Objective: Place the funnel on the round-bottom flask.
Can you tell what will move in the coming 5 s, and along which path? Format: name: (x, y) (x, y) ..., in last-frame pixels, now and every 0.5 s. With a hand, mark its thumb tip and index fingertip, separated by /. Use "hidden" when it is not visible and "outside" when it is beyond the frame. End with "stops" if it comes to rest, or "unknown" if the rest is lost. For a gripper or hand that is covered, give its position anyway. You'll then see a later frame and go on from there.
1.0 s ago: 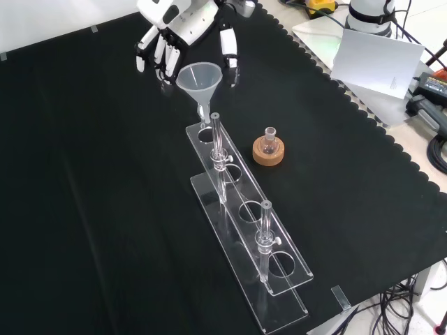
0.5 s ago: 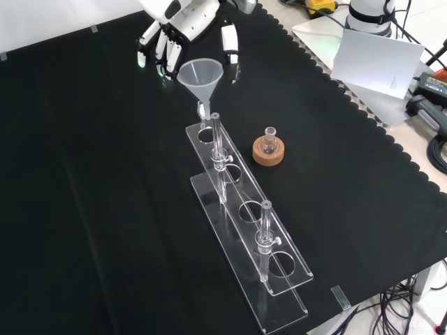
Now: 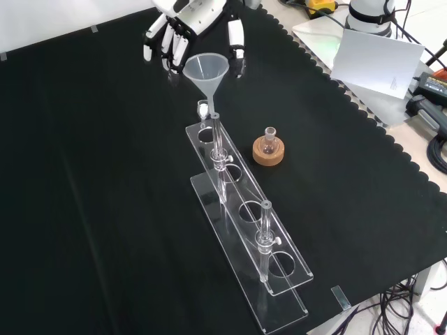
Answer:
translucent plastic funnel: (207, 75) (220, 71) (233, 68) (243, 70) (252, 74) (262, 76) (273, 81) (278, 88) (275, 91) (272, 93) (269, 94)
white five-fingered robot hand: (239, 73)/(173, 82) (251, 71)/(187, 77) (264, 68)/(201, 71) (273, 70)/(212, 74) (282, 74)/(222, 77) (292, 76)/(232, 79) (301, 81)/(243, 83) (306, 89)/(249, 93) (304, 92)/(247, 96) (300, 94)/(244, 98) (297, 94)/(242, 99)

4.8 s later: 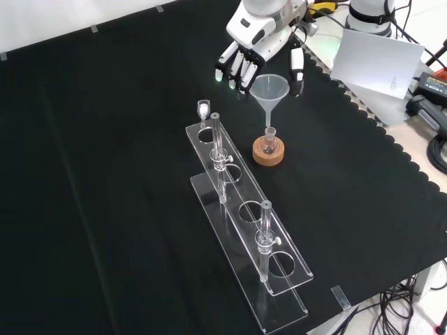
translucent plastic funnel: (269, 93) (270, 95) (268, 97) (268, 99) (269, 101) (268, 104) (271, 113) (274, 116) stops
white five-fingered robot hand: (297, 93)/(242, 98) (298, 95)/(242, 100) (296, 97)/(240, 102) (296, 99)/(240, 104) (296, 101)/(242, 107) (295, 104)/(241, 110) (298, 112)/(245, 119) (299, 116)/(248, 124) (300, 113)/(246, 122) (303, 108)/(244, 119) (311, 101)/(242, 112)

